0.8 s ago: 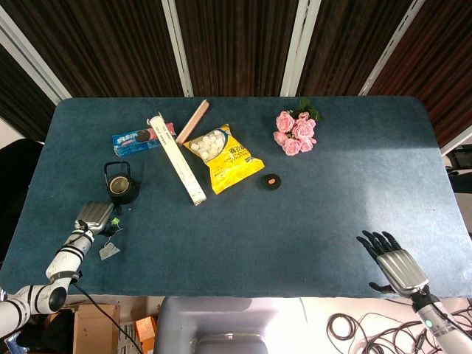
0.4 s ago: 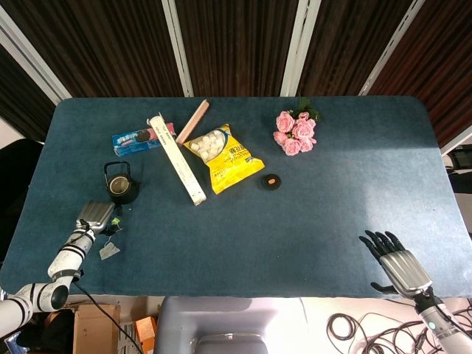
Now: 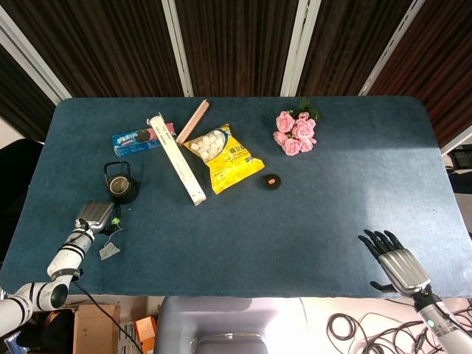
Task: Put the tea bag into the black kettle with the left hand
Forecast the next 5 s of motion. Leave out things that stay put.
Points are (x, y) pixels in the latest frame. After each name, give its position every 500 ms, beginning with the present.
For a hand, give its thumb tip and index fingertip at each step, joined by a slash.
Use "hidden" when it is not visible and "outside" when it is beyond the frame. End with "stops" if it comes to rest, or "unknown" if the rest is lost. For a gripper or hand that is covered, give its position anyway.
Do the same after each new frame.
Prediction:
tea bag with green tag: (109, 251) (109, 251) (109, 251) (109, 251) (117, 233) (128, 192) (122, 179) (118, 181) stops
left robot hand: (117, 226)/(117, 217) (117, 226)/(117, 220) (116, 225)/(116, 221) (116, 221)/(116, 218) (111, 204)/(113, 200) (103, 172)/(104, 168) (100, 160)/(100, 156) (96, 162)/(97, 159) (96, 182)/(97, 178) (109, 210)/(110, 192) (119, 225)/(119, 192)
right robot hand: (370, 282)/(358, 236) (370, 282)/(358, 236) (370, 282)/(358, 236) (370, 282)/(358, 236) (371, 282)/(359, 235) (373, 281)/(362, 234) (377, 280)/(368, 232) stops

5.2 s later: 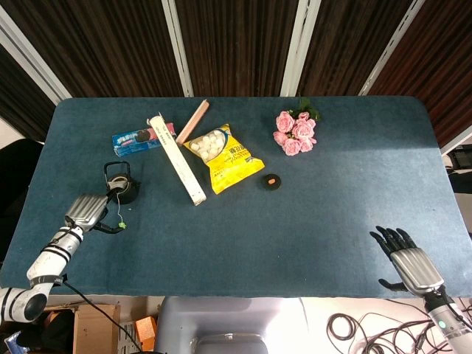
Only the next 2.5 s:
left robot hand: (122, 229)/(121, 190) (108, 208)/(103, 180) (115, 211)/(113, 185) (117, 212)/(115, 186) (117, 206)/(117, 174) (87, 231)/(81, 186)

